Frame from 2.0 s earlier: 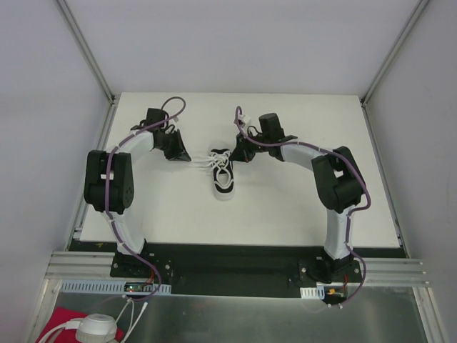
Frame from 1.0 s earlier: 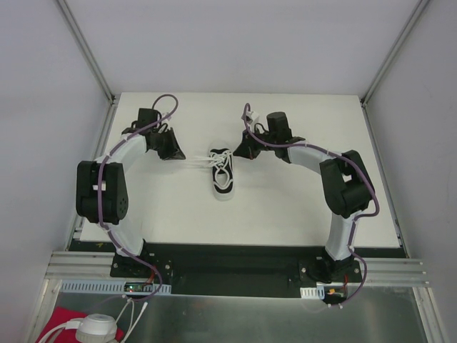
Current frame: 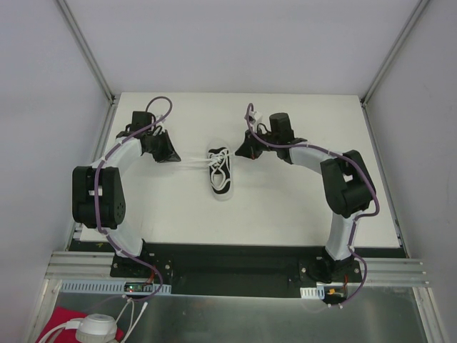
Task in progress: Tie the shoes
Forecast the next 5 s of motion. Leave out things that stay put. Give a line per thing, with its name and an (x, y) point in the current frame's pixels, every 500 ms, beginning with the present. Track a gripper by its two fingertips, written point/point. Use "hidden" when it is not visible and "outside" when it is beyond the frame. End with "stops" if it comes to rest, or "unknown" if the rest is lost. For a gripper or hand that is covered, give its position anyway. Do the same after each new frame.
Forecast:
robot's left gripper: (179, 159)/(180, 159) (179, 159)/(180, 159) (185, 153)/(186, 153) (190, 150)/(191, 150) stops
robot's right gripper: (236, 153)/(236, 153) (236, 153)/(236, 153) (235, 152)/(242, 146) (217, 164)/(223, 155) (215, 167)/(219, 160) (215, 163)/(217, 161) (215, 162)/(215, 162) (212, 166)/(214, 162) (211, 165)/(215, 160) (210, 161)/(215, 155) (212, 166)/(217, 159)

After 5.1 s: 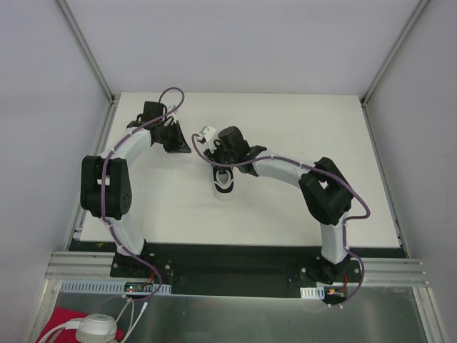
robot's right gripper: (213, 164)/(216, 160) (214, 163)/(214, 163) (211, 164)/(211, 164) (207, 167)/(207, 167) (203, 167)/(203, 166) (206, 163)/(212, 157) (236, 152)/(242, 147) (227, 162)/(232, 157) (225, 159)/(229, 155) (224, 160)/(229, 155) (219, 161)/(224, 156)

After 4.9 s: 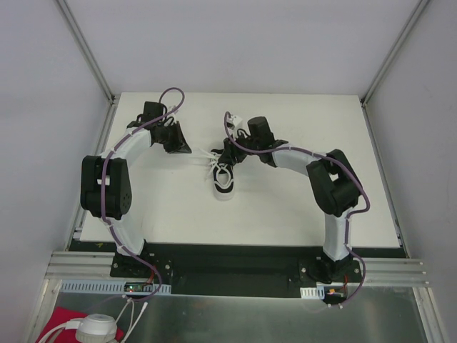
robot's left gripper: (191, 151)/(191, 150) (191, 151)/(191, 150) (191, 151)/(191, 150) (191, 151)/(192, 151) (193, 151)/(193, 151) (193, 151)/(193, 151) (193, 151)/(193, 151) (192, 152)/(192, 152) (189, 157)/(190, 157) (187, 160)/(188, 160) (183, 162)/(184, 162)
robot's right gripper: (219, 160)/(224, 155) (220, 159)/(227, 153) (221, 161)/(233, 149) (232, 159)/(240, 152) (226, 161)/(232, 153) (225, 161)/(229, 156) (226, 159)/(226, 159) (227, 160)/(227, 160) (231, 158)/(231, 158) (234, 156)/(234, 156) (235, 154)/(235, 154)

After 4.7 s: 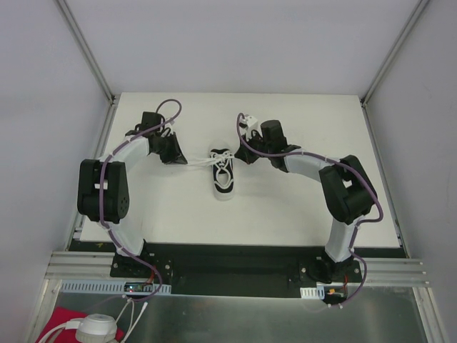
robot's right gripper: (235, 155)/(235, 155) (235, 154)/(235, 154) (236, 153)/(236, 153) (234, 155)/(234, 155) (231, 159)/(240, 152) (218, 158)/(225, 148) (216, 166)/(221, 157) (216, 164)/(218, 160) (214, 164)/(214, 164) (210, 166)/(215, 158) (212, 163)/(213, 163)

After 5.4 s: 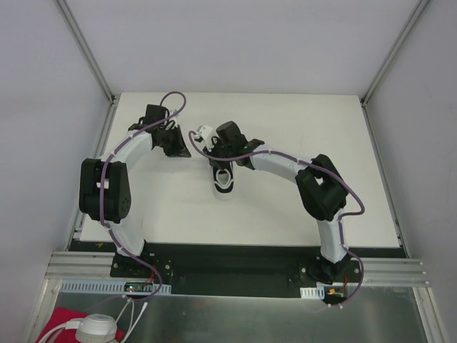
robot's right gripper: (211, 164)/(211, 164) (207, 167)/(207, 167) (203, 171)/(207, 165) (215, 164)/(229, 148) (231, 148)/(244, 142) (228, 155)/(237, 152) (227, 151)/(234, 154) (226, 150)/(230, 153) (226, 154)/(230, 157) (226, 157)/(229, 160) (225, 157)/(227, 159)

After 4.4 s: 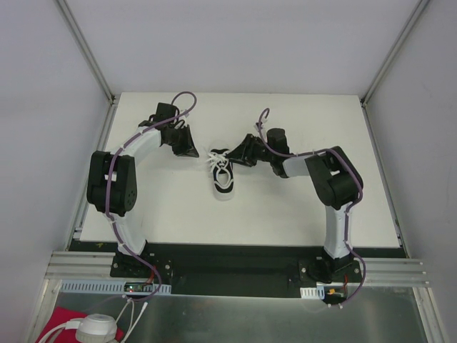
robot's left gripper: (199, 155)/(199, 155) (199, 155)/(199, 155) (199, 155)/(199, 155) (198, 155)/(199, 155) (189, 157)/(190, 157) (186, 158)/(186, 158) (185, 152)/(186, 152) (188, 146)/(189, 146) (186, 144)/(187, 143) (182, 147)/(182, 147) (181, 149)/(182, 148)
robot's right gripper: (226, 156)/(229, 159) (225, 157)/(227, 159) (224, 156)/(225, 158) (224, 157)/(224, 157) (227, 159)/(227, 159) (229, 159)/(229, 159) (232, 157)/(232, 157) (232, 155)/(232, 155) (235, 153)/(235, 153) stops

